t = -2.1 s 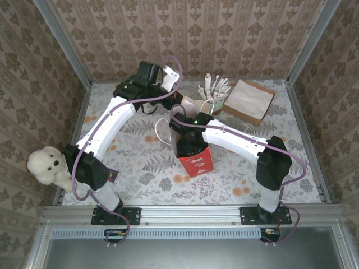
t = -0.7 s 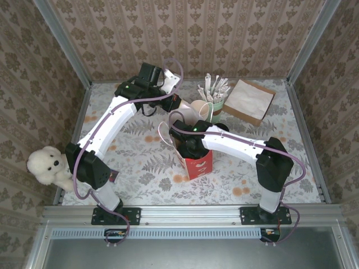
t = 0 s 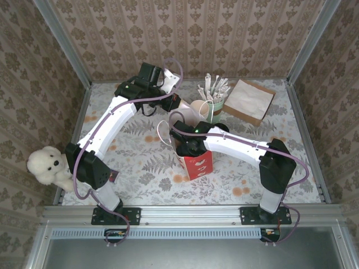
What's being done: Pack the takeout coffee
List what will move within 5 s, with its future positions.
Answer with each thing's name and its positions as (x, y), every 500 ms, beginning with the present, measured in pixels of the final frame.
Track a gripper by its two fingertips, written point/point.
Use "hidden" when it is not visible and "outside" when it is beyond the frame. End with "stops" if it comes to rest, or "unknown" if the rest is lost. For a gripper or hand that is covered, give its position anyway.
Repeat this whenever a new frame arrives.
red patterned paper bag: (191, 142) (191, 142) (192, 143) (192, 143) (192, 144) (193, 145) (196, 144) (194, 142) (191, 141) (188, 137) (187, 134)
green coffee cup with black lid: hidden hidden hidden hidden (191, 150) (190, 147) (192, 145) (191, 131) (190, 116) (197, 105) (203, 106)
robot's left gripper: (179, 102)/(179, 102) (179, 102)/(179, 102) (179, 102)/(179, 102) (180, 101)/(180, 101) (186, 104)/(186, 104) (184, 106)/(184, 106) (184, 105)/(184, 105) (182, 104)/(182, 104) (181, 100)/(181, 100) (170, 87)/(180, 92) (174, 93)/(181, 112)
robot's right gripper: (185, 157)/(203, 153) (184, 157)/(202, 153) (185, 157)/(202, 152) (183, 149)/(200, 144) (180, 140)/(197, 135) (179, 138)/(197, 133) (182, 131)/(201, 128) (188, 140)/(205, 135) (180, 119)/(197, 110) (188, 110)/(207, 100) (196, 112)/(216, 104)

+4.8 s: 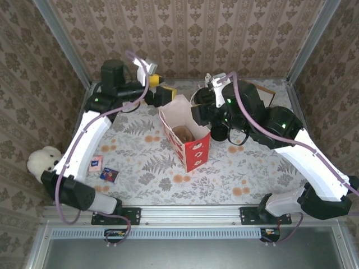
green coffee cup with black lid: (204, 101) (202, 113) (196, 111) (194, 110) (194, 112) (193, 116) (193, 121) (193, 123) (197, 124) (197, 120) (191, 119)
robot's left gripper: (164, 80)/(176, 91) (192, 109)/(193, 133) (194, 110)/(196, 134) (195, 116)/(195, 132) (190, 116)/(190, 131) (190, 124)/(189, 139) (192, 123)/(190, 139) (192, 125)/(190, 140) (193, 126)/(190, 143) (169, 104)/(175, 131) (141, 81)/(160, 85)
robot's right gripper: (195, 107)/(215, 100) (193, 115)/(211, 107) (185, 113)/(202, 105) (184, 113)/(202, 105) (191, 120)/(212, 113) (187, 115)/(209, 112) (185, 119)/(208, 117) (185, 123)/(206, 121) (188, 126)/(206, 125) (199, 122)/(219, 119) (180, 123)/(200, 118)

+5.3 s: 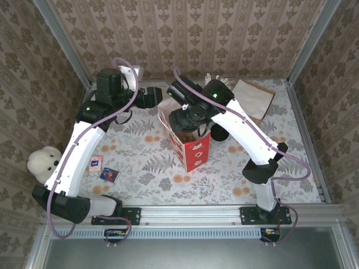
green coffee cup with black lid: (187, 123) (185, 131) (186, 133) (185, 134) (184, 136) (187, 138) stops
robot's left gripper: (145, 91)/(161, 92) (146, 92)/(162, 94) (163, 93)/(173, 98) (169, 100)/(173, 103) (171, 101)/(172, 102) (174, 103)/(174, 103) (175, 103)/(176, 104) stops
robot's right gripper: (178, 124)/(197, 119) (175, 128)/(194, 123) (177, 133)/(195, 126) (179, 141)/(196, 135) (184, 148)/(200, 141) (189, 153)/(205, 146) (188, 154)/(205, 147) (187, 153)/(203, 147) (186, 152)/(202, 146) (185, 148)/(201, 142) (184, 150)/(200, 144)

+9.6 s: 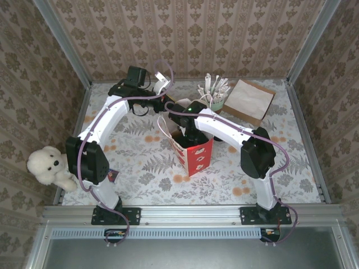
robot's left gripper: (176, 104)/(177, 105) (176, 104)/(177, 105) (177, 104)/(178, 105) (178, 105)/(179, 106) (178, 105)/(179, 106) (177, 103)/(180, 107) (167, 97)/(178, 106) (164, 95)/(176, 102) (156, 94)/(171, 98) (145, 94)/(163, 97) (143, 96)/(161, 98)
robot's right gripper: (184, 155)/(200, 149) (184, 155)/(200, 150) (184, 155)/(200, 149) (184, 154)/(199, 148) (183, 154)/(199, 148) (183, 153)/(198, 147) (182, 152)/(197, 146) (181, 151)/(196, 145) (180, 150)/(195, 144) (180, 150)/(196, 144) (182, 151)/(201, 144)

